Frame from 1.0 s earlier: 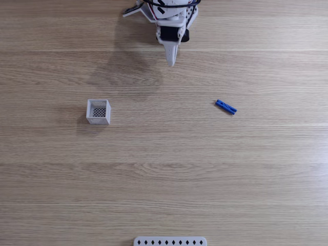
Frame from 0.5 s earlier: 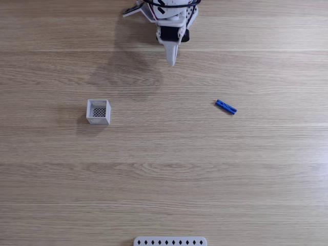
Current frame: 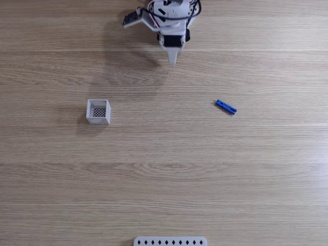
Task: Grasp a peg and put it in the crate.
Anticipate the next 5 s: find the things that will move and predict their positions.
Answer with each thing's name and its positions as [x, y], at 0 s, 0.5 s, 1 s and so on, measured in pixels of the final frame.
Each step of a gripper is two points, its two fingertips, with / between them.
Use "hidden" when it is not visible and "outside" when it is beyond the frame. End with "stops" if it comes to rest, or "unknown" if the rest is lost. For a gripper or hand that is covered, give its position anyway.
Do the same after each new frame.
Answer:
blue clothes peg: [226, 107] [226, 107] [226, 107] [226, 107] [225, 109] [224, 111] [210, 116] [150, 115] [96, 107] [90, 109] [91, 111]
gripper: [174, 63]/[174, 63] [172, 82]/[173, 82] [191, 93]/[191, 93] [214, 99]/[224, 90] [217, 105]/[225, 97] [217, 106]/[224, 100] [211, 105]/[212, 104] [154, 112]/[157, 112] [104, 103]/[106, 104] [98, 107]/[100, 108] [98, 107]/[104, 110]

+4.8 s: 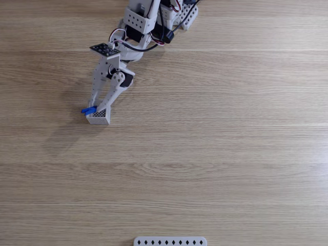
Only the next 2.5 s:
gripper: [98, 107]/[100, 108] [97, 106]/[100, 107] [149, 106]/[149, 106] [170, 75]/[170, 75] [173, 65]/[173, 65] [175, 65]/[175, 65]

